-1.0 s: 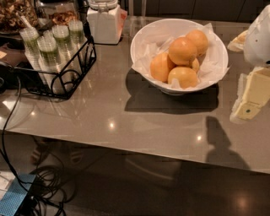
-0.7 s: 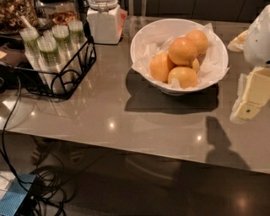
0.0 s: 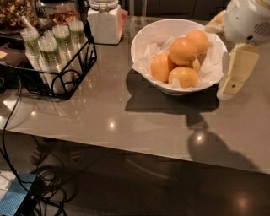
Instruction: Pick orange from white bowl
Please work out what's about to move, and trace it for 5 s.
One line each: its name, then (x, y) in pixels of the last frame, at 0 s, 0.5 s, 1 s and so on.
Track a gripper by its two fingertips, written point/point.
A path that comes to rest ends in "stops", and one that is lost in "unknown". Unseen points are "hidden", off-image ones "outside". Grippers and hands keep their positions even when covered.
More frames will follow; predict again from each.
robot gripper: (206, 29)/(222, 97) (209, 22)/(224, 91) (205, 20)/(221, 86) (197, 18)/(214, 79) (190, 15)/(207, 72) (183, 15)/(200, 68) (178, 21)/(194, 70) (173, 27)/(188, 72) (170, 36)/(181, 72) (169, 43)/(177, 67) (170, 44)/(176, 65)

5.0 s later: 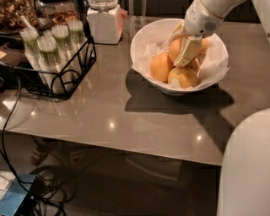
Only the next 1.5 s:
orange: (183, 51) (183, 47) (188, 40) (197, 49)
robot gripper: (170, 44)/(176, 65) (168, 39)/(176, 62) (173, 33)/(181, 58) (182, 37)/(188, 67)

